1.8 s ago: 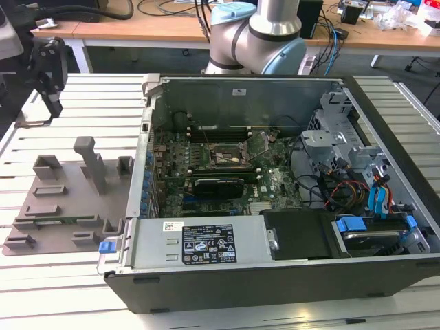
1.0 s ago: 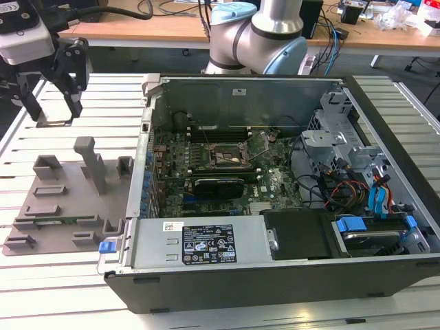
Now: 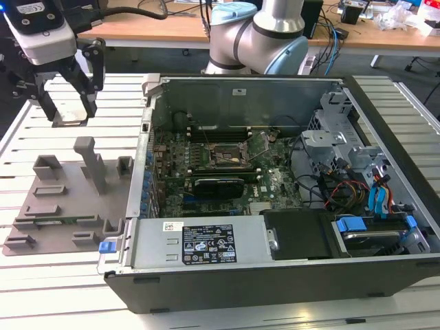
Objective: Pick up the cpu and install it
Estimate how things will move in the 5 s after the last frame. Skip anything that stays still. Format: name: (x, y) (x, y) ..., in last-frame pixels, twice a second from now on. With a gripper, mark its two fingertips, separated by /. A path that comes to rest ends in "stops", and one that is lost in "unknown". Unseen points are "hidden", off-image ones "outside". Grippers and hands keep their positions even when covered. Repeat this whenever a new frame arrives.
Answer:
silver square CPU: (70, 114) (82, 114) (94, 114) (105, 114) (115, 114) (123, 114) (130, 114) (136, 114) (142, 114) (147, 114) (154, 114)
gripper: (92, 116)/(59, 118) (102, 116)/(70, 118) (115, 115)/(82, 118) (128, 115)/(96, 118) (136, 115)/(103, 118) (143, 115)/(111, 118) (148, 115)/(117, 118) (155, 115)/(123, 118) (159, 115)/(128, 118) (168, 115)/(136, 118) (172, 115)/(141, 118)

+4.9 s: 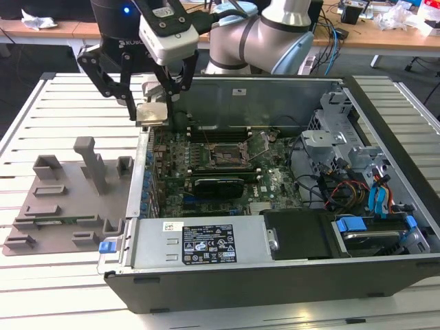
silver square CPU: (152, 114) (162, 114) (172, 114) (181, 114) (188, 114) (197, 115) (205, 115) (211, 115) (217, 115) (223, 116) (229, 116)
gripper: (171, 115)/(140, 118) (180, 115)/(149, 118) (189, 115)/(158, 118) (199, 115)/(168, 118) (205, 115)/(175, 118) (213, 116)/(183, 118) (221, 116)/(191, 118) (225, 116)/(195, 119) (229, 116)/(199, 119) (234, 116)/(204, 119) (241, 117)/(212, 119)

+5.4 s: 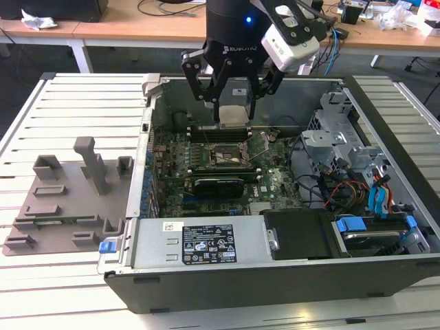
silver square CPU: (234, 116) (239, 117) (243, 117) (247, 117) (250, 118) (251, 118) (251, 118) (250, 118) (249, 119) stops
gripper: (247, 117)/(218, 120) (252, 117)/(223, 120) (257, 118)/(228, 120) (260, 118)/(231, 121) (263, 119)/(235, 122) (264, 119)/(236, 122) (263, 119)/(235, 121) (263, 118)/(235, 121) (262, 119)/(234, 122) (262, 121)/(234, 124) (261, 123)/(234, 125)

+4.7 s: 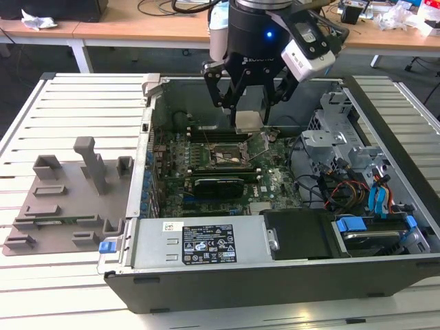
silver square CPU: (249, 122) (248, 123) (248, 125) (248, 127) (247, 129) (247, 131) (247, 132) (247, 133) stops
gripper: (262, 122)/(234, 124) (261, 123)/(234, 126) (261, 125)/(234, 128) (260, 127)/(233, 129) (260, 129)/(233, 132) (259, 131)/(233, 133) (259, 132)/(233, 135) (259, 133)/(232, 136) (258, 135)/(232, 138) (258, 138)/(232, 141) (256, 134)/(231, 137)

